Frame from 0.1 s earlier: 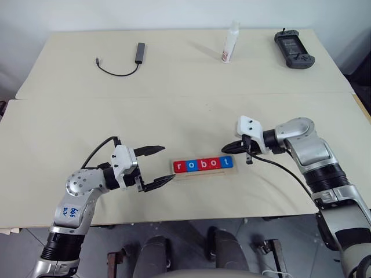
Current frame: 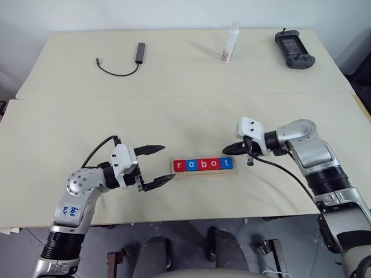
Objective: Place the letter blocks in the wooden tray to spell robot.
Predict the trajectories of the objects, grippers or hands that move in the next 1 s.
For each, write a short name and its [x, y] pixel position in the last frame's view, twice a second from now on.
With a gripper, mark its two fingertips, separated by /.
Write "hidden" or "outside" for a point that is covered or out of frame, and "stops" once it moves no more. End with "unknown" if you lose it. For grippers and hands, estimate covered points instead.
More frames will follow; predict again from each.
left gripper: [166, 147]/[176, 174] [163, 145]/[173, 173] [139, 145]/[148, 171]
right gripper: [222, 151]/[223, 152] [237, 145]/[235, 150] [264, 142]/[260, 169]

